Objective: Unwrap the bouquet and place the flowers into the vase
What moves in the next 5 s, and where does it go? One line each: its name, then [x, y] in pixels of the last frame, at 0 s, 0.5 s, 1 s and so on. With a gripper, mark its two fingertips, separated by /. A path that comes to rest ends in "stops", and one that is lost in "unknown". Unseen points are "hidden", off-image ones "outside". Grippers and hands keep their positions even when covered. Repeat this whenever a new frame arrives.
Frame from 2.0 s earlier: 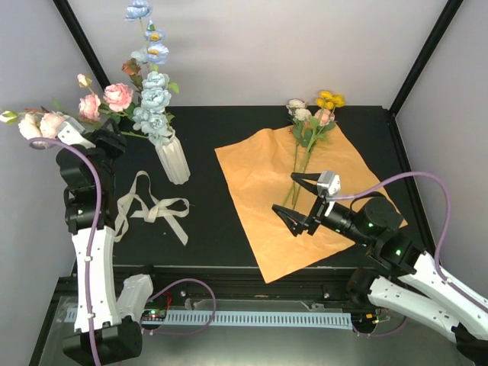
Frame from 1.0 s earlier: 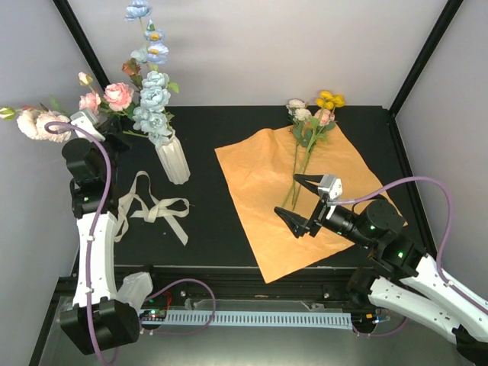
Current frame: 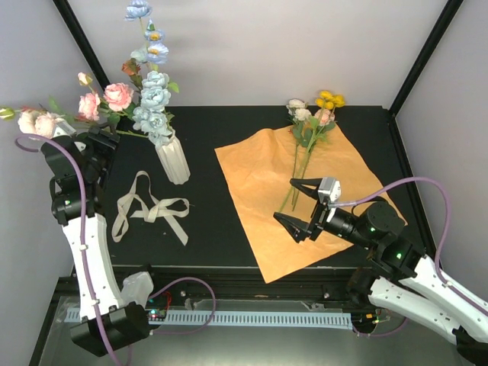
pale pink peony stem: [58, 122] [58, 121] [58, 119] [58, 117] [64, 109] [79, 97] [98, 96] [117, 102] [122, 107] [126, 111] [126, 112]
robot's left gripper: [102, 141]/[109, 124] [98, 146]/[105, 128] [101, 146]/[109, 126] [96, 132]/[101, 120] [97, 121]/[97, 121] [110, 115]/[110, 115] [129, 114]/[129, 114] [145, 128]/[145, 128] [149, 137]/[156, 136] [132, 158]/[157, 150] [145, 165]/[174, 160]
robot's right gripper: [274, 214]/[290, 181] [272, 213]/[288, 180] [270, 212]/[286, 179] [273, 212]/[289, 178] [276, 212]/[292, 178] [279, 211]/[296, 178] [280, 211]/[298, 179] [279, 209]/[297, 181] [275, 199]/[296, 178] [275, 175]/[304, 167] [291, 170]/[303, 170]

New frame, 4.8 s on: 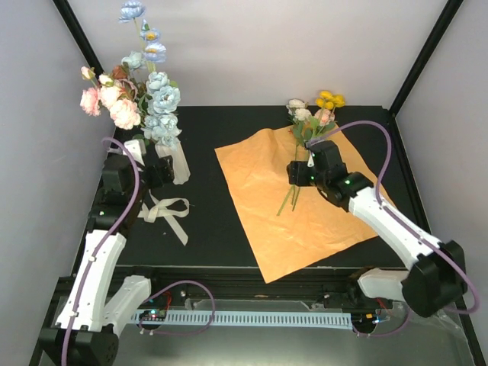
white peony stem: [299, 133] [299, 133] [299, 133] [293, 133] [286, 125] [277, 118] [261, 101] [228, 101] [201, 114] [188, 119] [160, 120]
robot's left gripper: [142, 163]/[171, 158] [164, 169]/[191, 169] [193, 179]/[212, 186] [191, 176]/[210, 183] [190, 176]/[210, 183] [200, 175]/[213, 181] [204, 165]/[212, 171] [211, 162]/[214, 173] [217, 164]/[217, 173] [216, 165]/[217, 167] [199, 158]/[199, 159]
robot's right gripper: [288, 168]/[309, 168] [287, 165]/[293, 165] [293, 159]/[300, 160] [292, 163]/[296, 163] [293, 153]/[293, 153] [290, 154]/[290, 154] [271, 158]/[272, 157] [242, 176]/[243, 176] [226, 191]/[226, 191] [223, 194]/[223, 194] [225, 201]/[232, 178]

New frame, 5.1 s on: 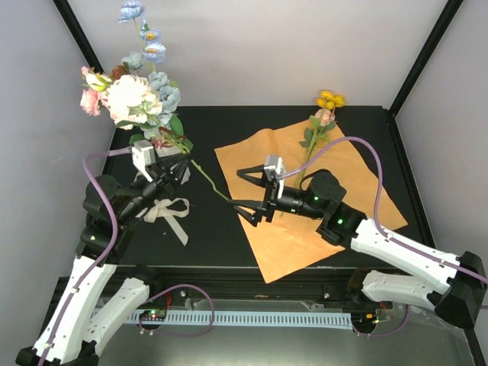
white peony stem: [149, 120] [106, 111] [109, 106] [112, 101] [114, 95] [119, 99] [123, 102] [128, 106] [133, 112] stops
robot's left gripper: [189, 153]/[189, 153] [138, 139]/[139, 139] [120, 115]/[121, 115] [124, 105]/[126, 105] [139, 119]/[140, 119] [144, 126]/[145, 126] [151, 129]/[152, 129] [152, 132]/[155, 132] [149, 147]/[162, 145] [161, 163]/[185, 162] [178, 172]/[199, 176]
robot's right gripper: [228, 202]/[237, 173] [242, 203]/[254, 171] [248, 204]/[261, 171] [253, 202]/[267, 169] [252, 202]/[267, 169] [253, 196]/[269, 166] [257, 192]/[277, 162] [257, 192]/[277, 165] [258, 176]/[285, 159] [277, 169]/[305, 163] [307, 169]/[315, 171]

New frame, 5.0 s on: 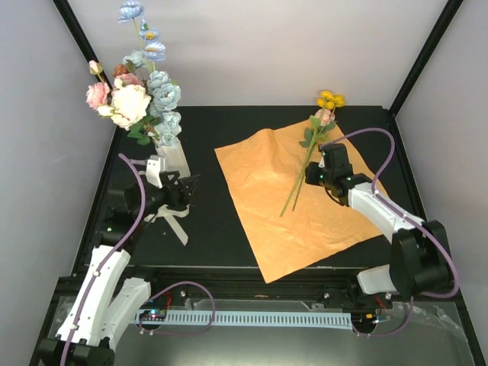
yellow poppy stem: [316, 133] [316, 133] [316, 133] [316, 133] [316, 133] [304, 128] [292, 122] [267, 118] [218, 118] [198, 121] [184, 124]
robot's left gripper: [179, 173]/[200, 177] [180, 177]/[202, 183] [180, 178]/[202, 184] [180, 178]/[202, 184] [180, 178]/[202, 184] [180, 178]/[202, 184] [184, 180]/[205, 186] [203, 179]/[215, 191] [217, 178]/[219, 193] [220, 181]/[220, 190] [218, 184]/[218, 184]
robot's right gripper: [306, 170]/[314, 171] [304, 158]/[309, 159] [301, 160]/[306, 161] [300, 163]/[305, 165] [300, 164]/[303, 165] [302, 157]/[302, 157] [302, 162]/[302, 162] [271, 173]/[271, 173] [239, 191]/[240, 191] [228, 199]/[228, 198] [221, 205]/[221, 202]

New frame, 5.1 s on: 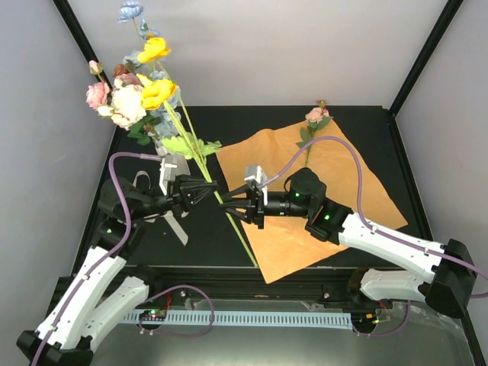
yellow poppy stem: [181, 125] [134, 115] [84, 102] [80, 93] [81, 84] [88, 79] [79, 74] [78, 76] [79, 77] [80, 77] [86, 82]
robot's left gripper: [216, 184]/[216, 185] [174, 162]/[174, 163] [137, 130]/[139, 130] [121, 114]/[123, 115] [133, 115]/[135, 115] [138, 122]/[139, 122] [119, 111]/[120, 112] [133, 115]/[134, 115] [131, 115]/[132, 115] [126, 111]/[127, 111] [129, 118]/[130, 118]
robot's right gripper: [221, 207]/[222, 197] [229, 208]/[240, 177] [245, 208]/[257, 173] [253, 208]/[266, 173] [254, 204]/[270, 170] [253, 207]/[269, 175] [253, 207]/[269, 175] [257, 207]/[272, 176] stops

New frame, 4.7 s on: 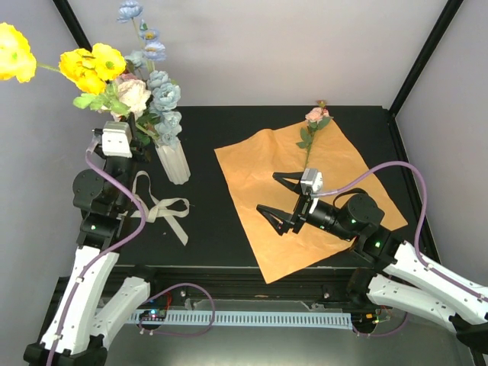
pale pink peony stem: [127, 111] [128, 110] [130, 111] [130, 111] [135, 102] stops
white peony stem: [136, 108] [135, 106] [138, 105] [140, 103] [145, 96] [144, 96] [140, 100] stops
yellow poppy stem: [80, 78] [89, 85] [100, 90] [110, 95] [119, 87] [114, 87] [107, 93] stops
robot's left gripper: [129, 113]/[130, 113] [135, 123]/[136, 123] [146, 127]/[147, 127] [154, 132]/[155, 132] [153, 144]/[160, 144] [151, 154]/[165, 153] [168, 166]/[193, 169] [173, 177]/[199, 183] [174, 178]/[199, 184] stops
robot's right gripper: [258, 207]/[273, 175] [258, 207]/[273, 175] [255, 206]/[270, 176] [253, 206]/[269, 176] [253, 201]/[270, 174] [249, 186]/[274, 168] [279, 164]/[303, 162] [300, 155]/[308, 156] [303, 164]/[311, 166] [302, 162]/[308, 163] [301, 160]/[306, 162]

